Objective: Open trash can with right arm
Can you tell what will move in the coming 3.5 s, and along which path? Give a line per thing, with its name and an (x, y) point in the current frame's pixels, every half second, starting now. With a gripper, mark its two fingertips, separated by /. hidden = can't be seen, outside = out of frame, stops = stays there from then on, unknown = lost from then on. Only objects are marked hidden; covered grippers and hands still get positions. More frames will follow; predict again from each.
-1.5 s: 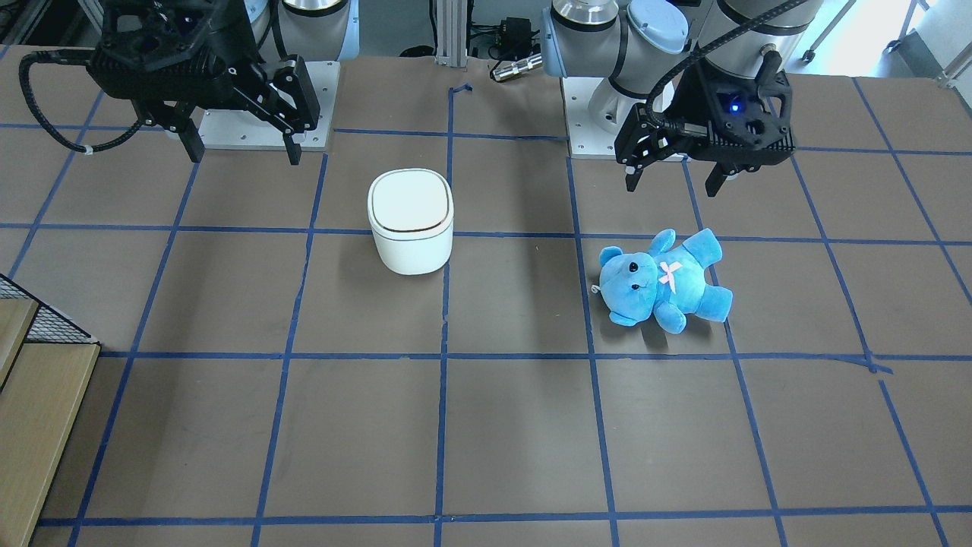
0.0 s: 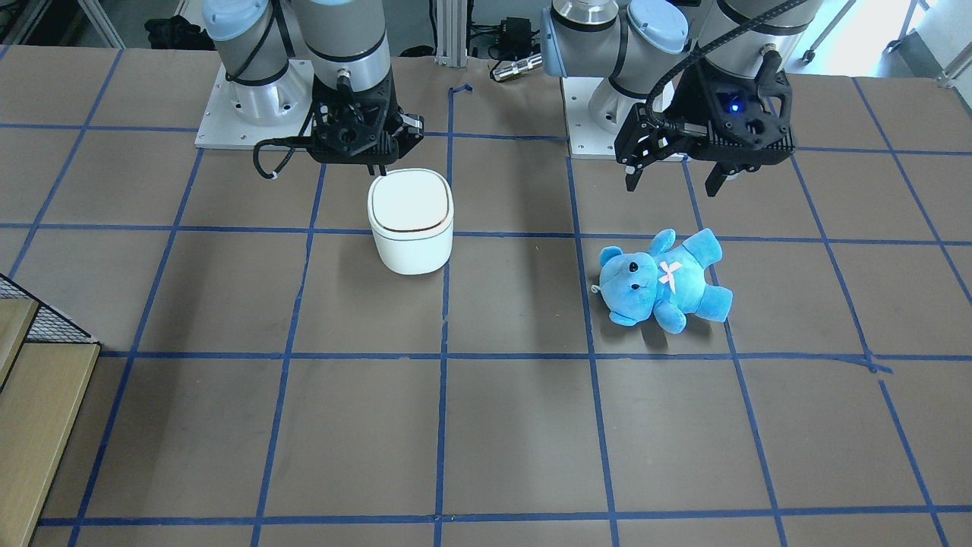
white trash can lid: (410, 198) (410, 198) (413, 196) (417, 191) (423, 184) stops
robot's right gripper: (381, 170)/(368, 170) (395, 195)/(392, 195) (398, 200)/(390, 200) (402, 180)/(356, 179) (310, 172)/(230, 168) (276, 171)/(190, 168) stops

